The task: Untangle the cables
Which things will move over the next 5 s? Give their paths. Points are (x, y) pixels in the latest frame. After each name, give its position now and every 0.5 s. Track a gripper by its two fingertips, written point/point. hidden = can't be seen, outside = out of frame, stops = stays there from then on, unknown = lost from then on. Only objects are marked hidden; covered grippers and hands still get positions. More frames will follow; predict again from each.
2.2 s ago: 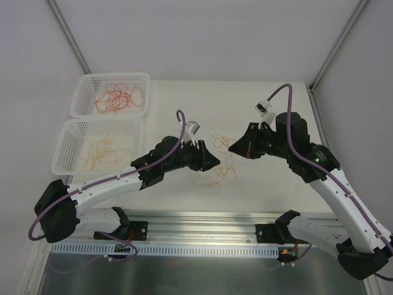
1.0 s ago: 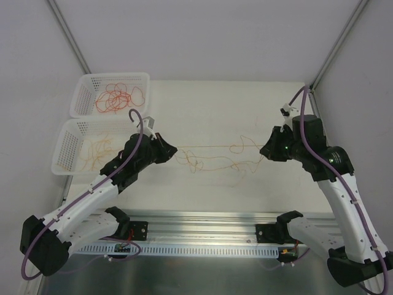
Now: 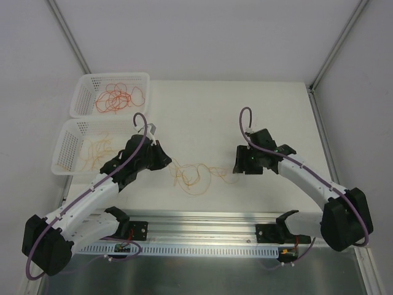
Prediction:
thin yellow cable: (189, 177) (189, 178) (179, 170) (171, 179) (174, 183) stops
thin yellow-orange cable: (200, 176) (200, 176) (200, 162) (194, 163) (215, 158) (228, 155) (227, 158) (223, 158) (218, 156) (213, 155) (201, 148)
thin yellow-orange cable: (210, 175) (210, 175) (231, 147) (248, 132) (248, 124) (246, 123) (241, 131) (237, 140) (229, 156) (221, 170) (225, 164)
robot's left gripper: (170, 159)/(171, 159) (169, 160)/(170, 160) (158, 162)/(158, 162) (152, 171)/(153, 171) (150, 175)/(154, 174) (166, 157)/(184, 160) (205, 143)/(219, 157) (222, 146)/(222, 147) (218, 131)/(218, 131) (211, 133)/(212, 134) (195, 127)/(196, 127)
robot's right gripper: (234, 171)/(245, 172) (236, 174)/(237, 174) (281, 128)/(281, 128) (320, 97)/(320, 97) (304, 84)/(304, 84) (272, 102)/(272, 102) (265, 109)/(265, 109) (263, 122)/(264, 123) (242, 163)/(252, 166) (231, 167)/(241, 169) (234, 169)/(234, 169)

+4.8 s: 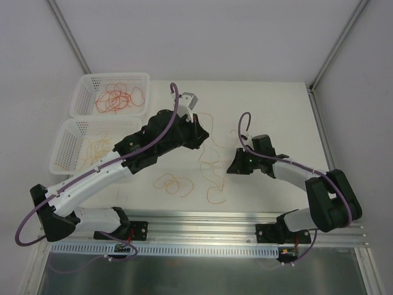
thin yellow-orange cable: (211, 155) (187, 137) (163, 119) (137, 103) (122, 124) (114, 152) stops
thin yellow-orange cable: (220, 168) (233, 159) (246, 153) (258, 154) (256, 155) (247, 155) (229, 157) (223, 154) (226, 154) (216, 159) (180, 135)
robot's left gripper: (208, 133)/(208, 134) (159, 113)/(159, 113) (137, 102)/(138, 102) (114, 92)/(114, 92) (103, 108)/(104, 108) (87, 141)/(111, 133) (143, 131)/(164, 136) (199, 148)/(214, 164) (219, 165)/(226, 174) (226, 163)/(227, 163) (189, 119)/(189, 119)
robot's right gripper: (227, 171)/(228, 171) (267, 156)/(267, 156) (282, 157)/(282, 157) (279, 156)/(279, 156) (271, 156)/(271, 156) (262, 151)/(262, 151) (245, 144)/(245, 144) (237, 142)/(237, 142) (241, 141)/(241, 141) (241, 145)/(253, 148) (243, 152)/(260, 153)

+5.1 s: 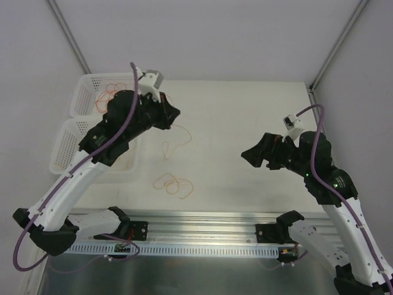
thin yellow cable: (174, 184) (174, 184) (174, 184) (174, 184) (174, 184) (174, 184) (179, 180) (181, 156) (116, 150) (111, 152) (111, 152)
thin yellow-orange cable: (174, 131) (117, 140) (112, 157) (114, 154) stops
robot's left gripper: (179, 110)/(180, 111) (109, 100)/(110, 100) (101, 118)/(104, 117) (98, 136)/(120, 128) (147, 153)/(167, 153) (164, 175)/(184, 181) (179, 187)/(181, 188) (178, 144)/(179, 144) (113, 115)/(114, 115) (91, 147)/(109, 134) (107, 175)/(116, 163)
robot's right gripper: (243, 154)/(260, 154) (241, 157)/(259, 157) (240, 159)/(257, 159) (236, 160)/(254, 160) (226, 164)/(243, 163) (224, 167)/(240, 165) (225, 167)/(242, 165) (229, 168)/(247, 165) (231, 167)/(249, 164) (232, 173)/(249, 169) (231, 176)/(249, 171)

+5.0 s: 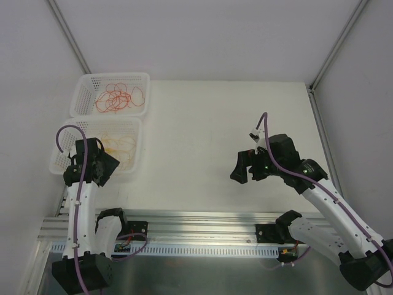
thin yellow cable: (111, 152) (111, 152) (111, 152) (111, 152) (111, 152) (111, 152) (113, 151) (116, 150) stops
white basket with yellow cables: (97, 146) (97, 145) (98, 145) (98, 145) (98, 146) (99, 146) (102, 145) (105, 143) stops
robot's left gripper: (108, 176)/(116, 165) (111, 174)/(114, 170) (111, 174)/(113, 170) (111, 175)/(112, 172) (110, 177)/(112, 172) (109, 177)/(109, 174) (112, 171)/(113, 169) (108, 173)/(113, 167) (106, 173)/(108, 170) stops

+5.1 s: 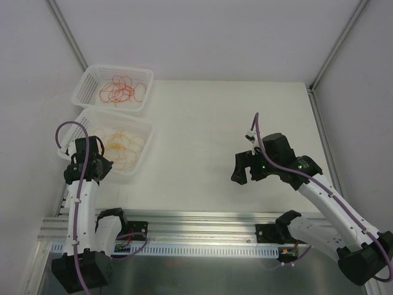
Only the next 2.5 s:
robot's left gripper: (106, 169)/(107, 168) (104, 153)/(105, 152) (104, 145)/(120, 132) (99, 154)/(123, 147) (77, 196)/(103, 187) (74, 210)/(97, 197)
robot's right gripper: (232, 178)/(250, 172) (232, 178)/(250, 172) (237, 174)/(256, 167) (269, 158)/(295, 158) (305, 176)/(332, 181) (317, 192)/(343, 197)

